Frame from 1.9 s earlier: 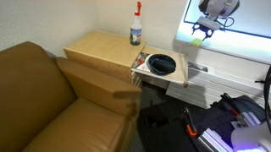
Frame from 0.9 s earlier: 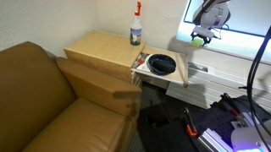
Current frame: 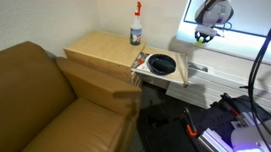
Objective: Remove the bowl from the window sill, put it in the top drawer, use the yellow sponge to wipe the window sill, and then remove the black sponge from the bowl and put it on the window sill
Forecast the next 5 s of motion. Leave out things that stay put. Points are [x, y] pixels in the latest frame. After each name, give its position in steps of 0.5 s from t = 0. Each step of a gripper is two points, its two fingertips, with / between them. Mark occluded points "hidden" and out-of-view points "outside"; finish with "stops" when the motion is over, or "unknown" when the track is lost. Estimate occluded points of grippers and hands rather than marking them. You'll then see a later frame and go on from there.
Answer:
yellow sponge: [199, 43] [192, 41] [192, 39] [196, 41] [207, 41] [217, 42] [219, 43] [215, 42] [198, 40] [194, 40] [206, 41]
gripper: [201, 45]/[197, 43] [190, 44]/[188, 43] [192, 41]/[191, 40] [195, 44]/[193, 43] [206, 43]/[204, 42] [218, 44]/[216, 43] [225, 45]/[223, 44] [215, 44]/[213, 43] [198, 42]/[196, 42] [193, 43]/[192, 42] [204, 44]/[202, 43]

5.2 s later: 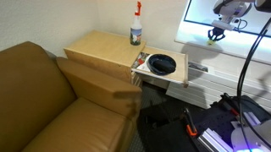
yellow sponge: [211, 42] [212, 42] [214, 43] [211, 43] [202, 41] [197, 39] [192, 38] stops
gripper: [211, 44]/[209, 43] [227, 46]/[225, 46] [224, 46]/[222, 46] [211, 45]/[209, 45] [200, 43]/[198, 43] [192, 41]/[190, 40] [192, 41]/[188, 40] [196, 39]/[188, 36] [197, 39]/[188, 35] [208, 34]/[198, 31] [229, 35]/[216, 34]

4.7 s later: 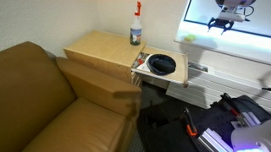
gripper: [221, 34]/[209, 32] [229, 40]/[217, 38] [226, 44]/[214, 42] [209, 55]/[200, 55] [199, 72]/[193, 76] [181, 75]/[175, 83] [178, 70]/[171, 75] [179, 61]/[171, 66] [181, 63]/[172, 67] [181, 67]/[172, 70] [181, 58]/[171, 61]

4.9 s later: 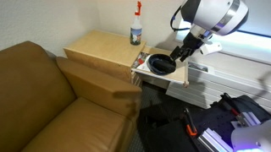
black sponge: [164, 67] [164, 67] [164, 67] [164, 67] [164, 67] [164, 67] [163, 65] [163, 65] [163, 61] [165, 56] [175, 46]
gripper: [181, 61]/[171, 63] [181, 58]/[171, 61] [181, 57]/[170, 59] [179, 65]/[169, 66] [177, 70]/[167, 73] [175, 67]/[164, 71] [177, 70]/[170, 73] [175, 70]/[170, 72] [174, 68]/[168, 70] [176, 63]/[170, 63] [182, 53]/[175, 51]

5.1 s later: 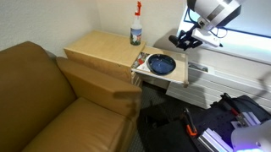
black sponge: [178, 43] [192, 39] [196, 36] [201, 32] [208, 34] [215, 36] [215, 37] [214, 36] [215, 40] [215, 42] [216, 42]
gripper: [184, 49]/[178, 47] [195, 46]/[189, 41] [197, 44]/[193, 39] [201, 38]/[197, 32] [216, 28]/[213, 22] [218, 37]/[215, 32] [211, 43]/[208, 38] [211, 44]/[209, 39] [210, 45]/[207, 41] [211, 48]/[206, 42] [216, 31]/[210, 23]

